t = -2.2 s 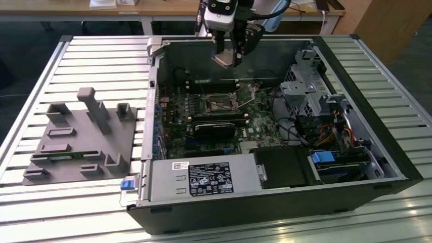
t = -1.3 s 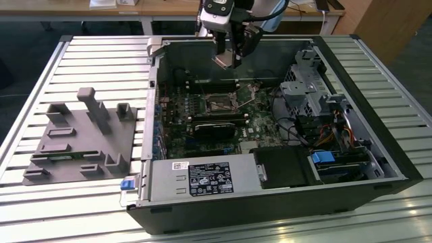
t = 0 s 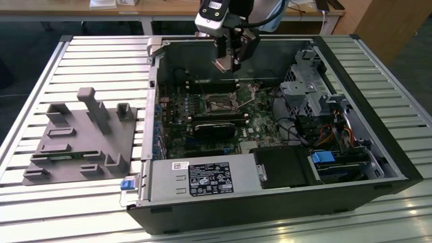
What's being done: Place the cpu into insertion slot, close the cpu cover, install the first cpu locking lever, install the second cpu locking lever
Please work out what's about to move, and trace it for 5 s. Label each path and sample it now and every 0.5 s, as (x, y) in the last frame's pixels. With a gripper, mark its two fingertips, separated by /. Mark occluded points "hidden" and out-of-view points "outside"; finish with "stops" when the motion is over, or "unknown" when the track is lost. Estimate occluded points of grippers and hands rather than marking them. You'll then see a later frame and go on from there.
silver CPU chip: (225, 63) (225, 66) (224, 68) (224, 69) (224, 70) (224, 71) (224, 72) (223, 73) stops
gripper: (233, 76)/(222, 65) (233, 79)/(222, 67) (232, 81)/(223, 69) (231, 82)/(224, 70) (230, 83)/(225, 71) (230, 84)/(225, 71) (230, 85)/(225, 72) (230, 86)/(225, 73) stops

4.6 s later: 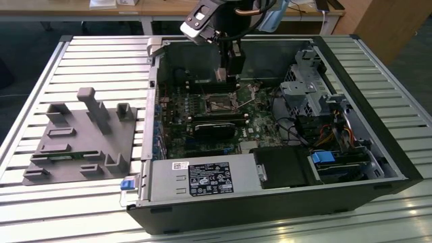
silver CPU chip: (223, 75) (223, 76) (223, 77) (223, 78) (223, 79) (222, 79) (222, 80) stops

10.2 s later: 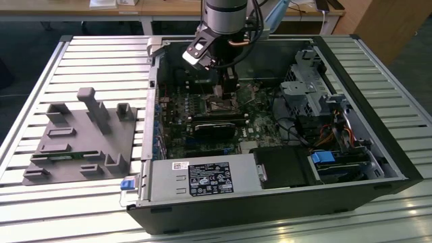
silver CPU chip: (220, 90) (220, 91) (220, 92) (220, 93) (220, 95) (220, 96) (220, 97) (220, 99) stops
gripper: (226, 102)/(222, 91) (225, 103)/(222, 91) (225, 103)/(222, 92) (225, 105)/(222, 93) (225, 106)/(222, 95) (225, 107)/(221, 95) (224, 108)/(221, 97) (223, 110)/(220, 98) stops

